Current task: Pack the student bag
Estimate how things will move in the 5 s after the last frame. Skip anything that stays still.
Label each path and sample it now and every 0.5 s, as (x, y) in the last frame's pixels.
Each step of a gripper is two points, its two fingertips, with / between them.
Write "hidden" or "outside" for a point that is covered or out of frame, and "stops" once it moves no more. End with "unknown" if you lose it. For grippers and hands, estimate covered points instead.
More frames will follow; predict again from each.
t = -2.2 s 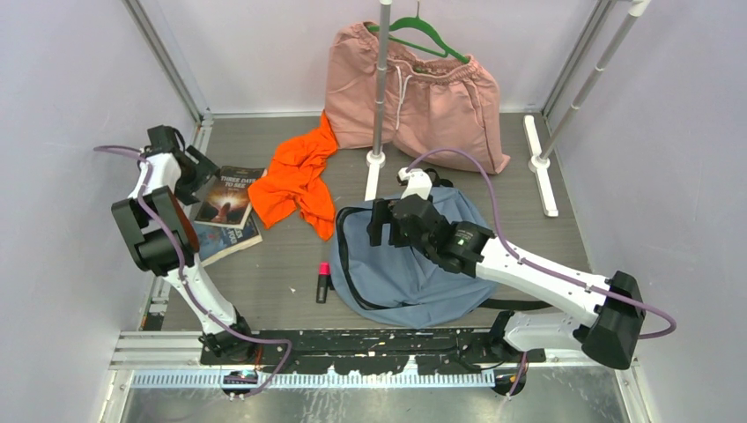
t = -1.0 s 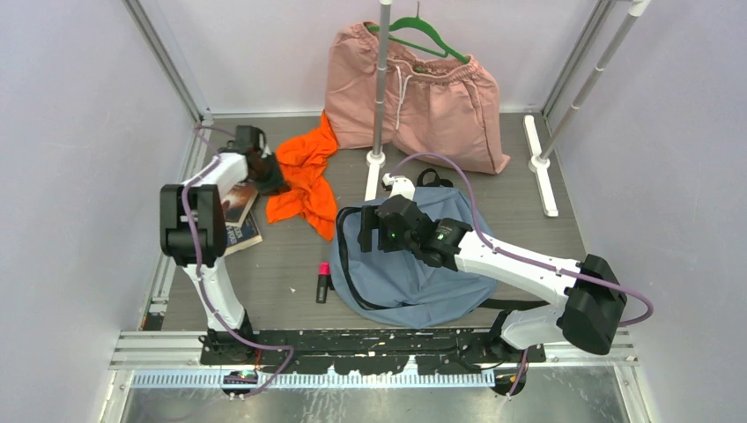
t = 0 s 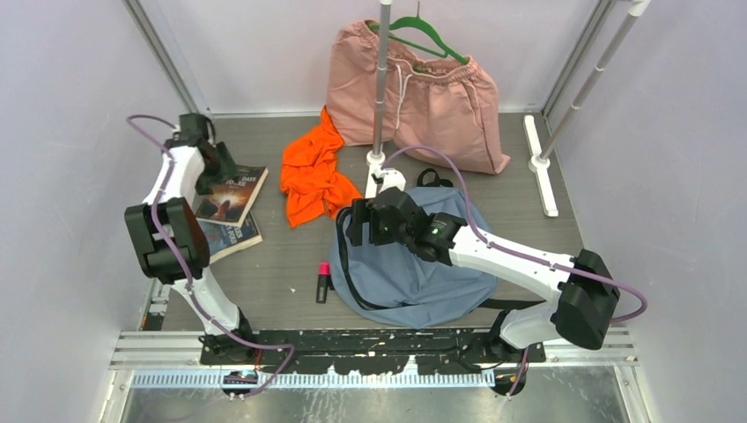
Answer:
Three Days to See book: (231, 195) (237, 193) (242, 192) (244, 191) (244, 190) (277, 202) (320, 217) (345, 217) (357, 213) (364, 205) (371, 188)
robot's left gripper: (216, 191)/(237, 181) (235, 184)/(258, 195) (242, 195)/(260, 210) (237, 191)/(252, 207) (245, 198)/(248, 200) (244, 168)/(245, 168) (302, 216)/(303, 216) (339, 236)/(340, 238) (336, 225)/(337, 227) (322, 204)/(349, 237) (293, 209)/(320, 211)
robot's right gripper: (348, 232)/(378, 227) (344, 236)/(373, 230) (344, 235)/(373, 229) (343, 235)/(372, 230) (343, 236)/(371, 231) (358, 218)/(388, 218) (384, 182)/(413, 189) (359, 182)/(383, 200) (361, 208)/(375, 220) (380, 203)/(383, 205) (391, 188)/(392, 188)

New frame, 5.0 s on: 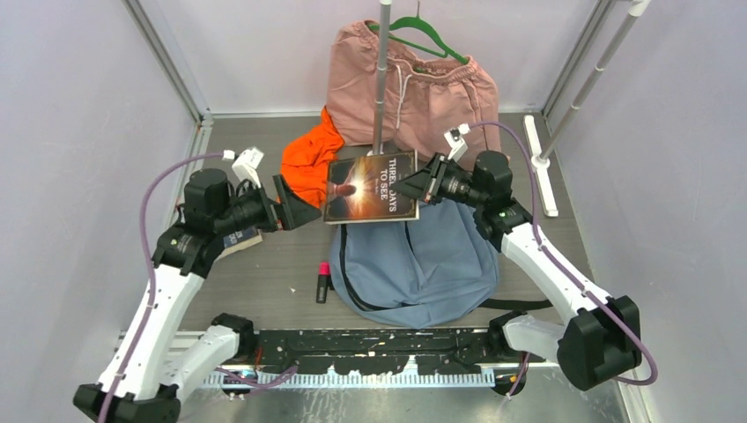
Three Days to See book: (371, 187) (358, 178) (348, 196) (327, 197) (287, 187) (272, 183) (275, 186) (281, 187) (294, 196) (319, 223) (358, 231)
robot's left gripper: (297, 212)/(320, 210) (321, 208)/(320, 196) (321, 196)/(318, 192) (300, 193)/(300, 192) (268, 186)/(269, 185) (256, 181)/(257, 179) (258, 185)/(259, 183) (263, 185)/(263, 183) (276, 189)/(276, 187) (299, 217)/(300, 215) (338, 244)/(339, 243)
robot's right gripper: (391, 186)/(393, 186) (384, 175)/(383, 176) (373, 189)/(371, 190) (370, 177)/(378, 188) (351, 245)/(382, 238) (342, 241)/(356, 238) (337, 243)/(354, 240) (351, 239)/(352, 239) (371, 219)/(373, 219) (392, 204)/(394, 204) (385, 206)/(386, 206)

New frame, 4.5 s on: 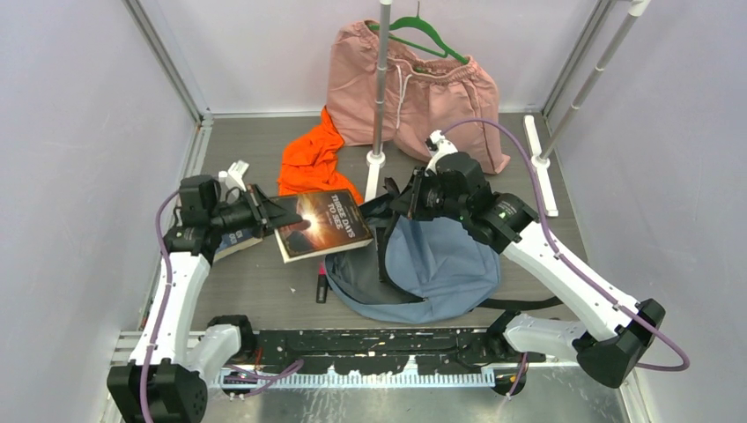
Three Days to See book: (321, 224) (360, 232) (400, 239) (409, 245) (409, 251) stops
robot's left gripper: (300, 219)/(301, 218) (340, 244)/(342, 243) (385, 237)/(386, 236) (388, 244)/(404, 234) (366, 236)/(388, 230) (289, 215)/(314, 205) (238, 233)/(270, 224) (247, 231)/(270, 229) (257, 224)/(258, 224) (240, 234)/(266, 232) (248, 233)/(249, 233)
robot's right gripper: (392, 205)/(393, 205) (385, 206)/(386, 206) (385, 205)/(387, 205) (390, 204)/(391, 204) (390, 204)/(392, 205) (388, 209)/(389, 209) (384, 230)/(386, 231) stops

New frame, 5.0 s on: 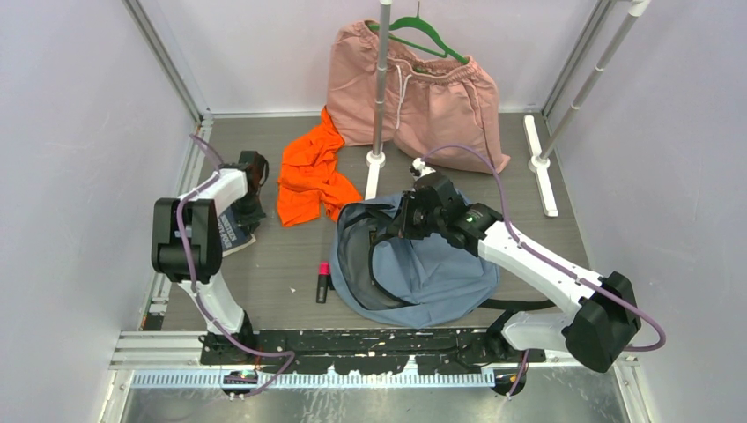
blue Nineteen Eighty-Four book: (215, 236) (244, 237) (274, 237) (274, 237) (274, 237) (274, 237) (276, 234) (281, 233) (289, 235) stops
robot's left gripper: (248, 233)/(249, 232) (277, 224)/(278, 223) (283, 211)/(284, 211) (267, 222)/(269, 221) (229, 246)/(247, 224) (234, 261)/(248, 239) (238, 255)/(250, 234) (245, 253)/(257, 232) (251, 243)/(262, 222) (257, 245)/(267, 224) (256, 248)/(265, 230)
robot's right gripper: (388, 230)/(390, 230) (387, 230)/(396, 230) (339, 212)/(367, 209) (288, 200)/(317, 202) (297, 229)/(325, 230) (290, 231)/(316, 232) (306, 226)/(306, 226) (304, 215)/(305, 215) (290, 214)/(290, 214) (309, 212)/(331, 217) (316, 223)/(338, 227)

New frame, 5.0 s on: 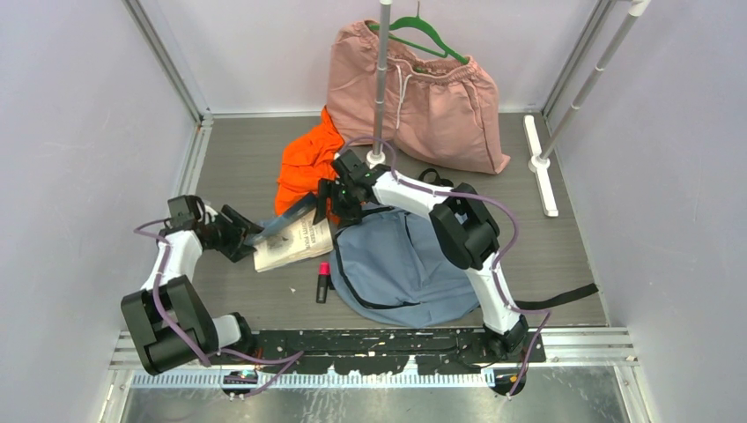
blue Nineteen Eighty-Four book: (292, 235) (292, 237) (292, 239) (292, 240) (292, 240) (291, 237) (290, 235) (288, 233) (314, 200) (303, 191) (300, 185)
robot's left gripper: (256, 248)/(265, 231) (246, 214)/(248, 211) (247, 215)/(248, 213) (252, 237)/(258, 226) (253, 263)/(260, 250) (255, 261)/(261, 251) (256, 260)/(261, 251) (247, 230)/(254, 218) (260, 222)/(269, 200) (278, 216)/(281, 197) (278, 190)/(277, 188)
robot's right gripper: (315, 223)/(338, 226) (320, 225)/(339, 227) (326, 214)/(346, 217) (311, 216)/(333, 219) (309, 230)/(332, 234) (306, 223)/(324, 230) (310, 225)/(314, 227) (306, 217)/(311, 219) (335, 184)/(339, 187) (326, 172)/(328, 175) (326, 172)/(328, 176)

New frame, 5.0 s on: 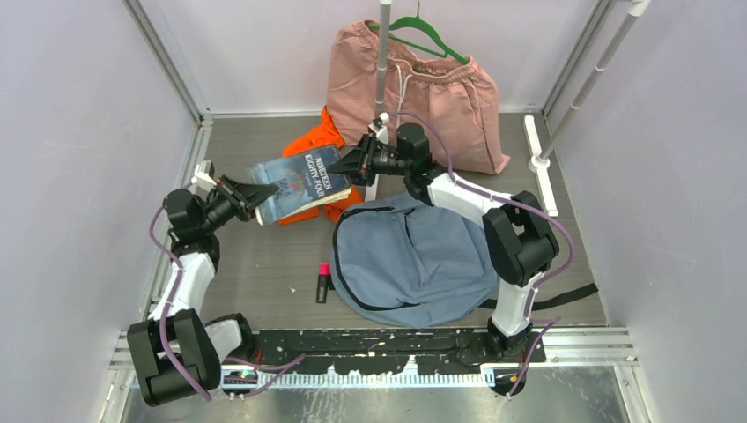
blue Nineteen Eighty-Four book: (300, 185) (288, 179) (273, 172) (276, 174) (300, 197) (343, 237) (373, 247) (387, 244) (412, 240) hidden hidden
robot's left gripper: (277, 190)/(277, 188) (259, 179)/(259, 175) (251, 178)/(251, 174) (251, 179)/(251, 174) (282, 192)/(283, 188) (317, 233)/(318, 229) (352, 238)/(355, 235) (361, 239)/(364, 236) (397, 243)/(400, 240) (398, 250)/(415, 244) (329, 242)/(351, 239)
robot's right gripper: (326, 172)/(328, 176) (354, 181)/(378, 186) (332, 261)/(356, 251) (349, 245)/(350, 245) (410, 190)/(411, 190) (408, 196)/(409, 196) (407, 196)/(408, 196) (406, 196)/(406, 196) (404, 196)/(405, 196) stops

